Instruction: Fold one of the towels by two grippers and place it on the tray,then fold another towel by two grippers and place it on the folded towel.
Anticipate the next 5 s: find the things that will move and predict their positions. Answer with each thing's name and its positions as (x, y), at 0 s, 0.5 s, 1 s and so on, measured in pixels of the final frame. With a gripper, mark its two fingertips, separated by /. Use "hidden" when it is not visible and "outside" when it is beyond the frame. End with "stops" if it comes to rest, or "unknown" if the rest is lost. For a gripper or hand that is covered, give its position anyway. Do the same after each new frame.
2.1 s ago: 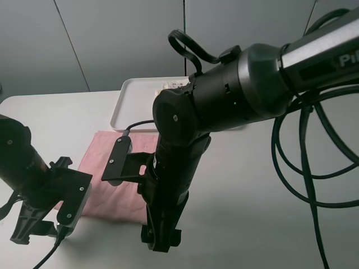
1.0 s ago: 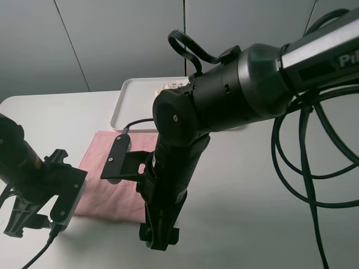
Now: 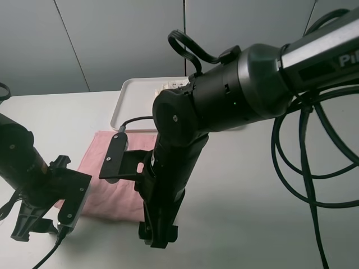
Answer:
pink towel: (130, 177) (130, 177) (130, 177) (129, 178) (129, 178) (128, 178) (128, 179) (129, 178) (137, 171) (137, 163) (134, 157)
left gripper: (58, 232)/(65, 195) (59, 231)/(66, 195) (60, 231)/(66, 194) (60, 231)/(66, 194) (60, 231)/(66, 194) (64, 229)/(67, 195) (68, 211)/(69, 206) (72, 204)/(72, 200) (78, 182)/(78, 178) (76, 164)/(76, 160) (74, 149)/(74, 145)
right gripper: (170, 237)/(169, 199) (173, 244)/(171, 207) (168, 243)/(168, 211) (169, 231)/(169, 215) (169, 217)/(169, 213) (169, 216)/(169, 212) (169, 216)/(169, 212) (173, 211)/(174, 207) (181, 196)/(182, 192) (186, 172)/(186, 168) (183, 155)/(184, 151)

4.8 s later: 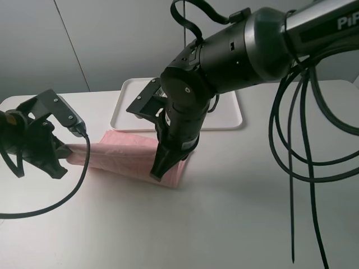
pink towel: (135, 158) (134, 156) (135, 154) (138, 151) (142, 151) (143, 153) stops
left gripper: (71, 154)/(71, 150) (79, 141)/(79, 137) (82, 136)/(82, 132) (85, 137)/(86, 126) (93, 132)/(91, 115) (98, 125)/(82, 115) (96, 140)/(68, 134) (96, 160)/(70, 153) stops
right gripper: (183, 157)/(184, 154) (183, 151)/(184, 147) (182, 149)/(183, 145) (181, 149)/(186, 141) (176, 152)/(201, 128) (175, 156)/(216, 124) (180, 159)/(216, 135) (181, 159)/(216, 136) (179, 159)/(215, 135) (176, 162)/(210, 141) (171, 168)/(206, 151)

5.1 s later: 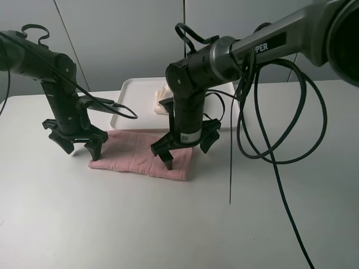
pink towel: (143, 154) (143, 154) (142, 154) (140, 154) (138, 152) (129, 152) (123, 152) (120, 152) (118, 152) stops
left gripper: (96, 160)/(70, 154) (96, 160)/(70, 154) (96, 160)/(70, 154) (96, 160)/(70, 154) (96, 160)/(70, 154) (96, 160)/(70, 154) (96, 160)/(70, 154) (96, 160)/(70, 154) (96, 160)/(70, 154) (95, 153)/(70, 146) (94, 140)/(68, 131)
right gripper: (170, 169)/(205, 153) (169, 169)/(197, 159) (170, 168)/(189, 160) (171, 167)/(182, 161) (169, 161)/(177, 156) (151, 155)/(159, 151) (135, 152)/(142, 149) (122, 150)/(128, 149) (111, 150)/(117, 149) (108, 151)/(114, 150) (107, 150)/(114, 149)

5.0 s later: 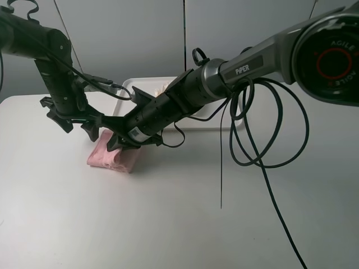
pink towel: (116, 151) (116, 151) (114, 148) (113, 147) (113, 147) (113, 147) (113, 147) (110, 147) (126, 122) (144, 94) (162, 65)
left gripper: (94, 141)/(69, 133) (88, 124)/(63, 113) (86, 116)/(60, 105) (85, 112)/(60, 101) (86, 111)/(61, 100) stops
right gripper: (108, 151)/(114, 150) (99, 139)/(114, 143) (103, 129)/(123, 138) (115, 127)/(139, 137) (126, 134)/(153, 145) (123, 136)/(148, 146) (119, 141)/(139, 150) (123, 146)/(130, 149) (138, 120)/(143, 122) (155, 90)/(160, 91) (171, 59)/(176, 60)

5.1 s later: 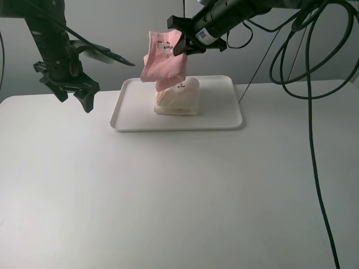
pink towel: (165, 61) (168, 82) (169, 92) (171, 92) stops
left gripper: (88, 113)/(63, 102) (90, 113)/(64, 102) (91, 113)/(65, 103) (91, 110)/(65, 102) (78, 114)/(48, 106) outside outside outside outside outside outside
right gripper: (174, 54)/(179, 55) (177, 77)/(182, 79) (173, 86)/(189, 92) (199, 57)/(228, 55) (237, 53)/(279, 43) outside outside outside outside outside outside

